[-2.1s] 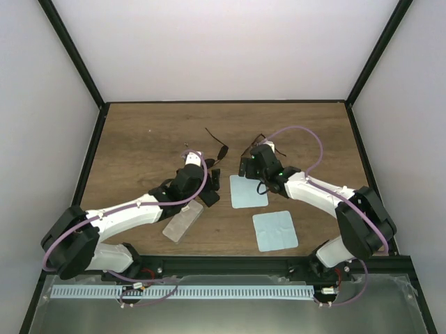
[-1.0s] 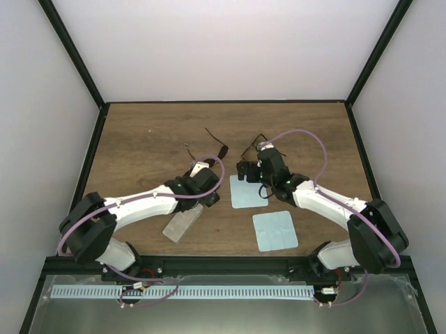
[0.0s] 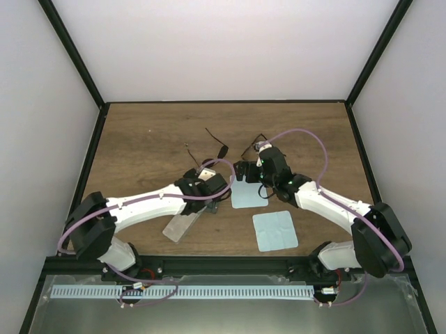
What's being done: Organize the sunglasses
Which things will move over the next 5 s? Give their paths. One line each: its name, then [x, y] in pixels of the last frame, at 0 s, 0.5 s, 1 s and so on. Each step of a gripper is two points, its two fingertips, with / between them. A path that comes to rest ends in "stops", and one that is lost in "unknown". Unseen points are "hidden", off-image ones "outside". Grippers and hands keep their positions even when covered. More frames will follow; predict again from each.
grey glasses case with green lining: [183, 221] [183, 221] [182, 215] [182, 215] [181, 215] [182, 215] [188, 212] [200, 204] [214, 195] stops
black glasses case: [201, 188] [201, 188] [201, 188] [201, 188] [201, 188] [202, 187] [205, 182] [207, 178] hidden [210, 170] [210, 170]
left gripper: [220, 198]/[215, 213] [208, 201]/[202, 212] [211, 202]/[206, 214] [215, 200]/[208, 214] [215, 205]/[206, 218] [214, 203]/[205, 217] [219, 198]/[211, 211] [230, 189]/[223, 203] [241, 182]/[235, 195] [234, 190]/[227, 204] [230, 193]/[222, 207]
right gripper: [234, 164]/[238, 180] [232, 164]/[238, 180] [232, 164]/[238, 180] [232, 164]/[238, 180] [232, 164]/[238, 180] [233, 163]/[238, 179] [234, 163]/[239, 180] [238, 165]/[240, 182] [243, 167]/[244, 184] [245, 162]/[246, 179] [245, 162]/[245, 179]

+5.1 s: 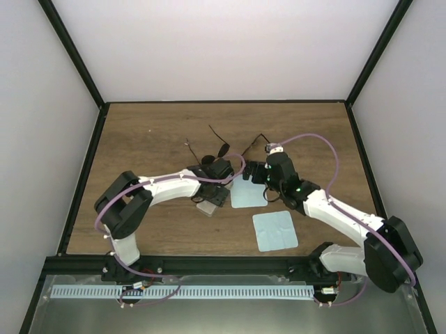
grey glasses case with green lining: [215, 196] [217, 195] [219, 195] [221, 194] [223, 193] [225, 192] stops
left gripper: [229, 193]/[221, 207] [230, 192]/[222, 205] [230, 192]/[224, 204] [230, 192]/[225, 202] [231, 192]/[227, 201] [231, 191]/[228, 200] stops
right gripper: [245, 163]/[245, 180] [243, 167]/[243, 182] [241, 170]/[242, 184] [239, 174]/[240, 186] [237, 178]/[239, 188] [236, 182]/[237, 190] [234, 186]/[236, 192] [232, 189]/[234, 194] [233, 188]/[234, 194] stops

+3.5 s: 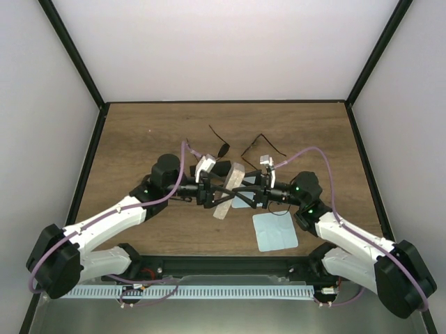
grey glasses case with green lining: [229, 191] [228, 191] [228, 192] [228, 192] [228, 193] [228, 193] [227, 194] [227, 194] [227, 195] [226, 197] [227, 200]
left gripper: [232, 191]/[231, 197] [231, 190]/[231, 197] [231, 189]/[231, 198] [230, 189]/[230, 198] [229, 188]/[230, 199] [228, 188]/[230, 199] [228, 187]/[230, 200] [227, 186]/[229, 200] [224, 187]/[227, 199] [217, 186]/[220, 196] [207, 181]/[208, 187]
right gripper: [232, 189]/[234, 194] [233, 188]/[234, 194] [233, 186]/[233, 194] [234, 184]/[233, 194] [234, 183]/[232, 193] [235, 181]/[232, 193] stops

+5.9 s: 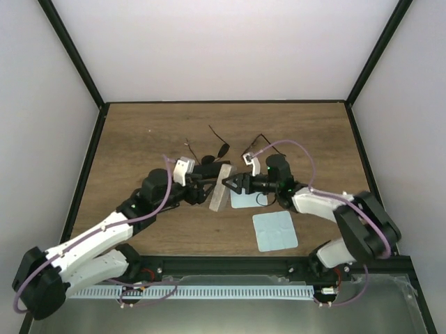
left gripper: [216, 181]/[214, 187] [212, 182]/[210, 188] [213, 184]/[211, 189] [218, 185]/[217, 189] [218, 183]/[217, 187] [221, 184]/[220, 188] [225, 185]/[224, 188] [226, 185]/[225, 189] stops

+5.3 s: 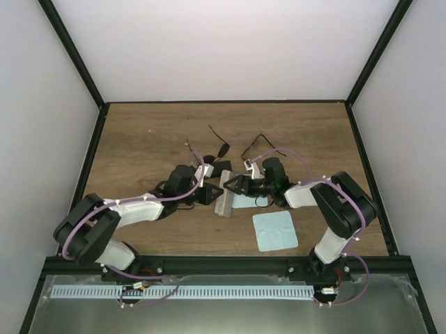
grey glasses case with green lining: [226, 193] [229, 194] [231, 195] [225, 195] [221, 196] [217, 198] [214, 201] [210, 205] [206, 208] stops
left gripper: [224, 189]/[223, 193] [228, 188]/[227, 191] [230, 189]/[229, 192] [223, 191]/[222, 194] [215, 190]/[214, 193] [207, 187]/[206, 192] [204, 187]/[203, 194] [202, 188]/[199, 196] [199, 188]/[196, 198] stops
right gripper: [224, 182]/[224, 186] [229, 182]/[228, 186] [232, 184]/[231, 187] [229, 183]/[228, 187] [226, 185]/[224, 189] [222, 188]/[221, 191] [218, 190]/[217, 194] [214, 193]/[214, 197] [210, 195]/[211, 199] [214, 190]/[214, 194] [218, 186]/[218, 190]

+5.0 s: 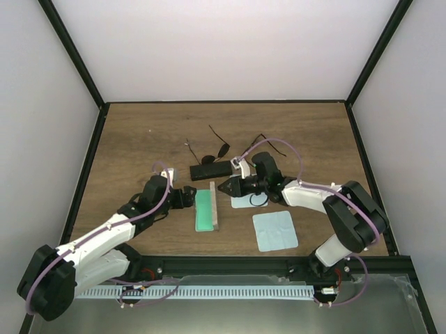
left gripper: [197, 189]/[194, 200] [196, 189]/[193, 200] [194, 191]/[191, 201] [177, 180]/[175, 196] [180, 184]/[177, 199] [226, 190]/[219, 207] [233, 191]/[226, 211] [233, 193]/[226, 213] [229, 191]/[224, 212] [223, 188]/[219, 209] [219, 186]/[217, 206]
right gripper: [218, 186]/[218, 189] [206, 194]/[208, 199] [196, 193]/[199, 199] [189, 184]/[195, 196] [225, 177]/[228, 193] [266, 188]/[265, 207] [266, 194]/[265, 212] [265, 195]/[263, 213] [249, 179]/[248, 196] [242, 178]/[242, 194] [245, 184]/[245, 201]

